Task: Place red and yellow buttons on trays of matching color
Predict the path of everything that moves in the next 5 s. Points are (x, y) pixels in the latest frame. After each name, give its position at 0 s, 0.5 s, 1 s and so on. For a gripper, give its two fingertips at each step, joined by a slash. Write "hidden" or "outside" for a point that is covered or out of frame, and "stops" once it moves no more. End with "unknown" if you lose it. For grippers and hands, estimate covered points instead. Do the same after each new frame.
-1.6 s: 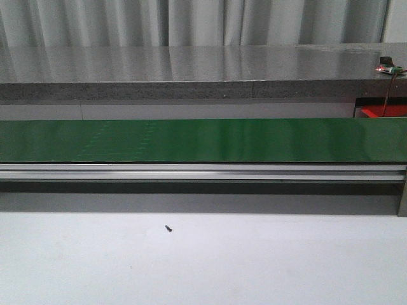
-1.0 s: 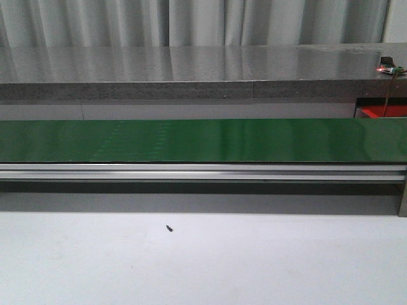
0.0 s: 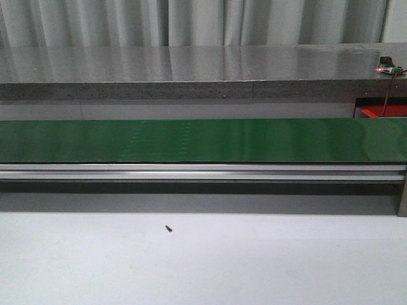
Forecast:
yellow push button: hidden hidden hidden hidden hidden hidden (1, 135) (4, 130) (7, 122) (14, 120) (24, 119)

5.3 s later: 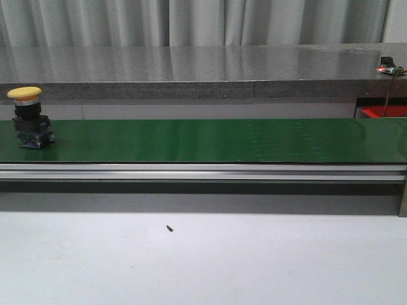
yellow push button: (31, 119) (42, 119) (54, 119) (65, 119) (76, 118) (89, 118) (102, 118) (114, 118) (127, 118) (140, 118) (153, 118)

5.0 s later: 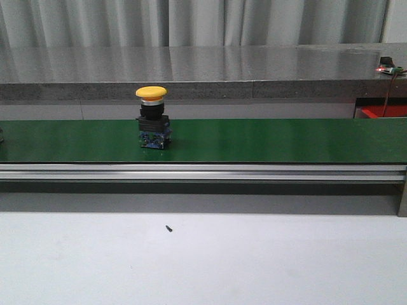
yellow push button: (153, 118) (165, 118) (176, 118) (187, 118) (197, 118) (208, 118) (217, 118) (235, 94) (311, 82) (399, 86) hidden
red push button: (1, 135) (5, 128) (8, 121) (13, 119) (21, 119) (31, 119) (40, 119) (49, 119) (61, 119) (74, 119) (88, 119)
robot's right gripper: outside outside outside (288, 2)/(335, 10) (221, 41)/(268, 42) (201, 78)/(246, 76) (202, 112)/(235, 108) (209, 97)/(232, 95) (283, 61)/(309, 59) outside outside

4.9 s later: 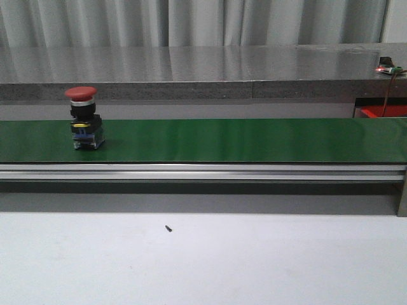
red push button: (85, 119) (97, 119) (111, 118) (126, 118) (137, 118) (146, 118) (157, 118) (169, 118) (181, 118) (194, 118) (207, 118)
robot's right gripper: outside outside outside outside outside outside outside (339, 46)/(381, 52) (263, 54)/(305, 57) (209, 62)/(253, 64) (194, 80)/(238, 82)

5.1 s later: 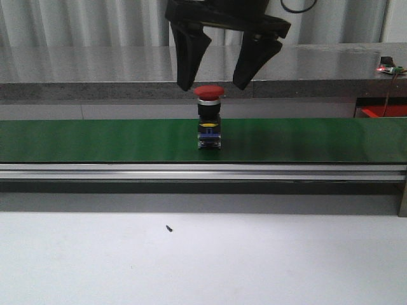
red push button: (209, 118) (258, 89) (306, 60) (345, 37) hidden hidden hidden hidden hidden hidden hidden
robot's right gripper: (194, 87)/(237, 87) (208, 114)/(233, 113) (235, 81)/(258, 80) (353, 30)/(378, 29) outside outside outside outside outside outside outside

